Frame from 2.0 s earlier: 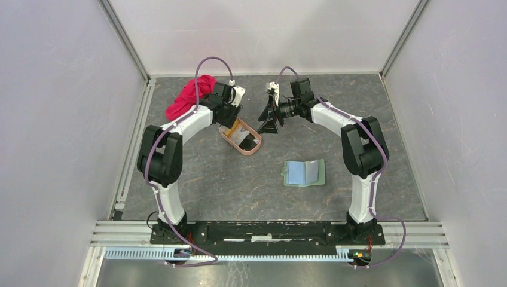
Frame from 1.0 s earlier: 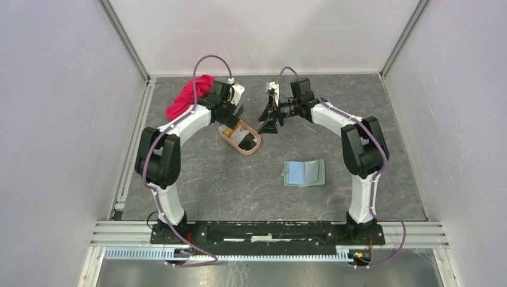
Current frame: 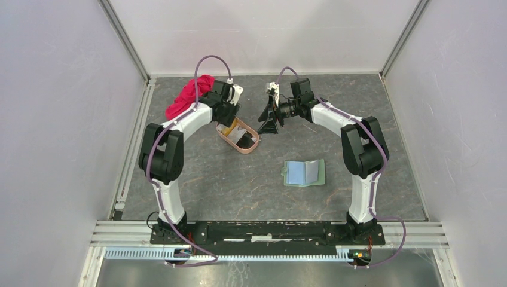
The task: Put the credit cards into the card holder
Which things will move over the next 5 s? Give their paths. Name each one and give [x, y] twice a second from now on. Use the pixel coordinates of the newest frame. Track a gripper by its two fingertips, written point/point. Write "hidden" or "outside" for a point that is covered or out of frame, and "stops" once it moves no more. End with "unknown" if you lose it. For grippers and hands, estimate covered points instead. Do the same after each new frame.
robot's left gripper: [218, 117]/[229, 123] [217, 114]/[228, 119] [215, 112]/[224, 116] [217, 117]/[226, 121] [220, 118]/[229, 122] [219, 116]/[228, 121] [220, 116]/[229, 121] [226, 120]/[235, 125] [219, 119]/[230, 124] [228, 124]/[240, 130] [230, 127]/[242, 134]

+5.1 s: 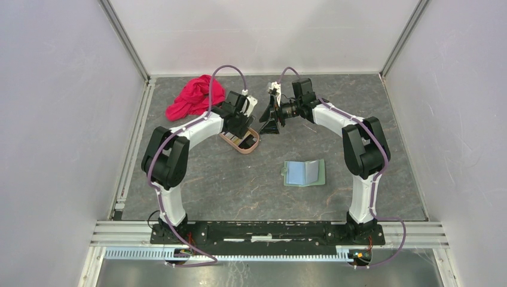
pink oval card tray: [239, 136] [239, 136] [239, 136] [236, 134] [232, 131] [230, 128] stops
gold credit card with black stripe: [235, 133] [235, 133] [235, 133] [231, 130] [226, 126] [222, 124] stops
robot's left gripper: [230, 126]/[242, 134] [231, 127]/[242, 135] [226, 125]/[238, 132] [215, 119]/[227, 125] [212, 115]/[224, 120] [207, 111]/[220, 116] [208, 112]/[223, 118] [206, 114]/[220, 120] [204, 111]/[219, 117] [206, 111]/[217, 115] [210, 113]/[215, 115]

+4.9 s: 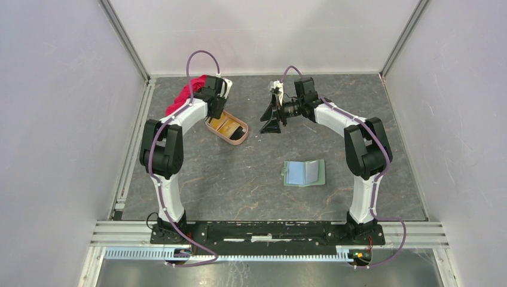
gold credit card with black stripe: [219, 121] [219, 122] [219, 122] [219, 122] [219, 122] [219, 122] [218, 122] [217, 120] [212, 120] [211, 119] [223, 108]
robot's left gripper: [210, 112]/[216, 115] [211, 112]/[215, 114] [205, 109]/[219, 116] [202, 107]/[218, 114] [204, 111]/[220, 118] [204, 113]/[217, 119] [204, 112]/[216, 117] [205, 110]/[213, 114] [210, 113]/[210, 113] [212, 113]/[212, 113] [219, 104]/[219, 104]

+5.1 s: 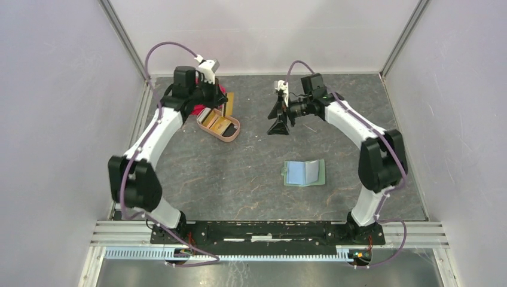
gold credit card with black stripe: [227, 104] [248, 117] [268, 131] [288, 144] [297, 151] [309, 160] [312, 165] [311, 168] [311, 172] stops
robot's left gripper: [228, 100]/[228, 100] [268, 125]/[268, 125] [279, 133]/[279, 133] [286, 138]/[286, 138] [257, 124]/[268, 132] [275, 169]/[281, 171] [292, 172]/[294, 172] stops
robot's right gripper: [268, 132]/[269, 117] [299, 149]/[300, 134] [295, 147]/[296, 140] [291, 145]/[291, 145] [298, 151]/[298, 151] [312, 163]/[312, 163] [314, 172]/[314, 172] [313, 169]/[313, 169] [313, 173]/[313, 173] stops

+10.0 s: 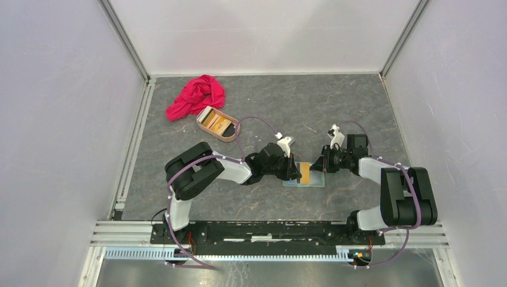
robot's left gripper: [300, 175]/[300, 175] [295, 169]/[296, 169] [284, 174]/[284, 174] [284, 174]/[284, 174] [283, 174]/[283, 174] [289, 171]/[290, 171] stops
robot's right gripper: [310, 168]/[312, 168] [309, 168]/[309, 168] [305, 170]/[305, 170] [302, 171]/[302, 171] [305, 161]/[307, 159] [299, 172]/[299, 172] [301, 172]/[301, 172] stops

